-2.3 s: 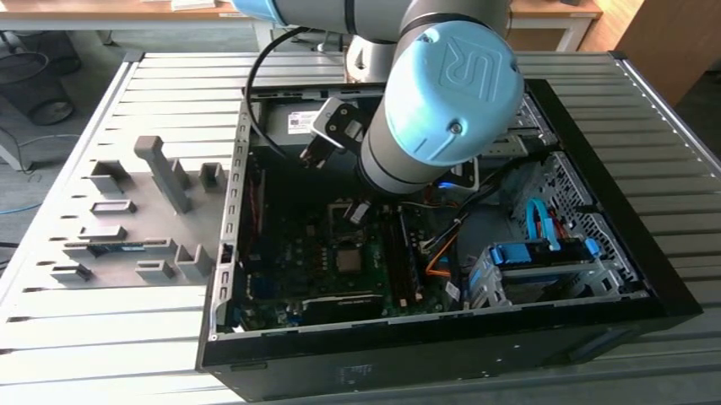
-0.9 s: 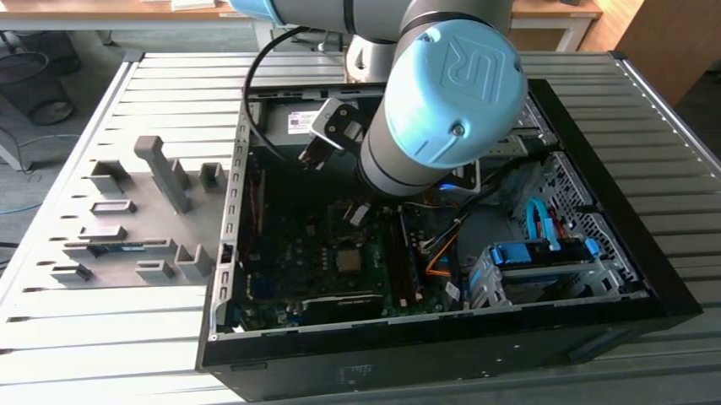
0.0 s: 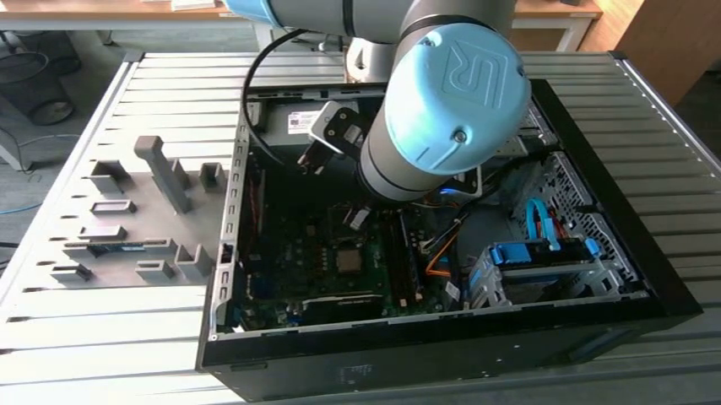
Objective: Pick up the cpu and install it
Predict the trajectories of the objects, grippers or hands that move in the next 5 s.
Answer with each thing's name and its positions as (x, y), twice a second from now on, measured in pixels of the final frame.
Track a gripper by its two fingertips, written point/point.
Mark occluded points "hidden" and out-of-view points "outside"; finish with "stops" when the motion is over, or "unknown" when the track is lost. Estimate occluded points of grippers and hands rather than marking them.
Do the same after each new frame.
metal CPU socket cover: (347, 225) (347, 227) (347, 228) (347, 230) (347, 238) (348, 255) stops

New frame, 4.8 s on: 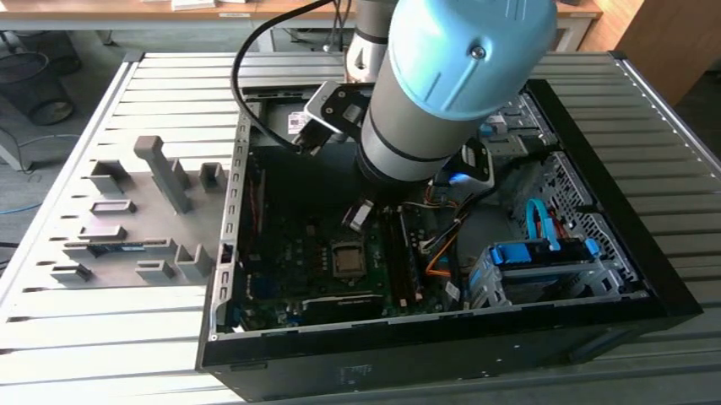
gripper: (369, 207)/(368, 207) (369, 212)/(368, 212) (368, 210)/(367, 210) (366, 210)/(366, 210) (363, 211)/(363, 211) (360, 213)/(360, 213) (359, 219)/(359, 219) (359, 231)/(359, 231) (360, 242)/(360, 242) stops

